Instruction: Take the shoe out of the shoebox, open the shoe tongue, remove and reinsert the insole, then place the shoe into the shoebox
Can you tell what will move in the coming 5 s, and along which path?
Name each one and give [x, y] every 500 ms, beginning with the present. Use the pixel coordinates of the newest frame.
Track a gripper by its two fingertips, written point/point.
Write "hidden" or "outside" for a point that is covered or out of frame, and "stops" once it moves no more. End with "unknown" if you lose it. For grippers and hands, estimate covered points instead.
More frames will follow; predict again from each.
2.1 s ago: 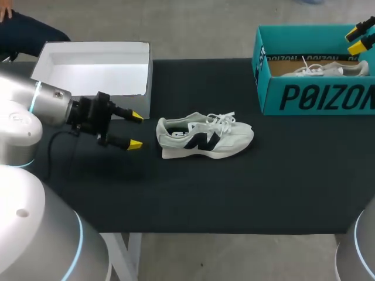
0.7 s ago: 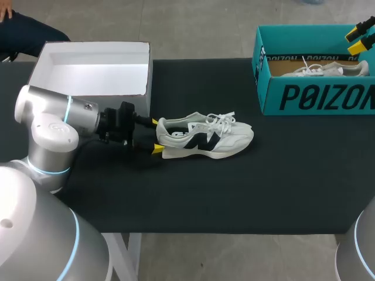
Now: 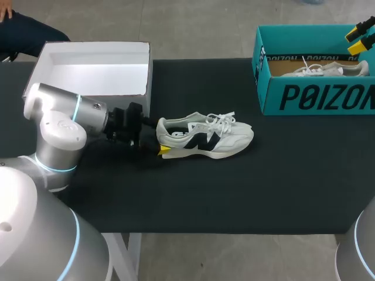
right gripper: [349, 52]/[346, 39] [349, 52]/[346, 39] [349, 52]/[346, 39] [349, 52]/[346, 39] [349, 52]/[346, 39] [340, 53]/[341, 41] [314, 52]/[327, 52] [301, 55]/[324, 58] [277, 61]/[307, 66] [250, 68]/[285, 74] [223, 82]/[258, 83]

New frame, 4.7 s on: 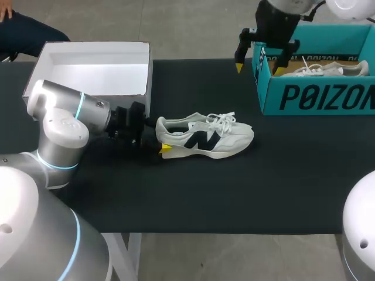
right gripper: [239, 73]/[274, 76] [213, 88]/[248, 88] [196, 101]/[230, 100] [186, 108]/[220, 106] [186, 108]/[219, 107] [182, 113]/[216, 110] [180, 124]/[212, 118] [178, 130]/[207, 122] [183, 132]/[212, 122] [187, 131]/[217, 122] [194, 126]/[224, 118]

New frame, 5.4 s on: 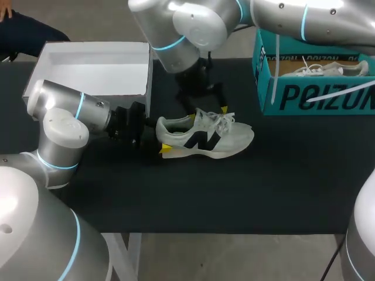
right gripper: [196, 121]/[226, 115] [206, 118]/[219, 117] [213, 117]/[216, 117] [224, 118]/[227, 118] [231, 117]/[234, 118] [236, 119]/[239, 121] [237, 125]/[241, 127] [232, 129]/[242, 132] [223, 114]/[249, 125] [219, 104]/[248, 116] [214, 97]/[244, 109]

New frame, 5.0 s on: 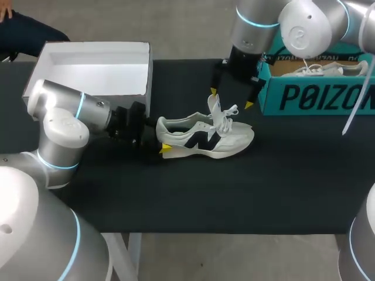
right gripper: [214, 97]/[244, 109] [196, 87]/[225, 102] [180, 84]/[213, 94] [175, 87]/[209, 88] [176, 87]/[206, 78] [183, 86]/[203, 70] [192, 89]/[198, 73] [197, 84]/[200, 68] [195, 86]/[198, 70] [190, 99]/[193, 82] [185, 112]/[187, 94]

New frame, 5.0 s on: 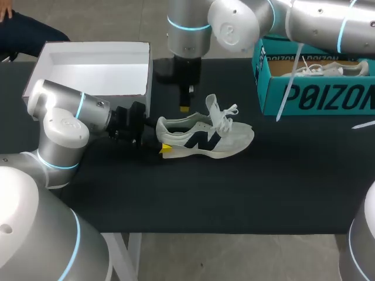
right gripper: [185, 112]/[187, 94] [188, 120]/[190, 102] [192, 127]/[192, 109] [193, 136]/[194, 119] [195, 139]/[195, 123] [194, 139]/[195, 124] [194, 140]/[194, 126] [194, 140]/[194, 127] [193, 140]/[193, 128] [193, 140]/[193, 131] [193, 140]/[193, 136]

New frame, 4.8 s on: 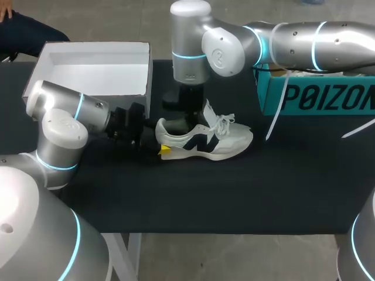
white sneaker with black logo: [204, 138] [204, 138] [204, 137] [205, 136] [203, 128] [204, 132] [204, 132] [205, 134] stops
black insole: [203, 140] [203, 139] [203, 138] [202, 126] [196, 109] [195, 113] [187, 113] [182, 98] [183, 71] [186, 46] [191, 40]
right gripper: [193, 139]/[193, 134] [192, 139]/[192, 136] [191, 136]/[191, 133] [195, 118]/[195, 116] [192, 98]/[192, 96] [190, 101]/[190, 99] [180, 102]/[180, 100] [173, 84]/[173, 82] [173, 55]/[173, 53] [178, 26]/[179, 23] [185, 17]/[186, 14]

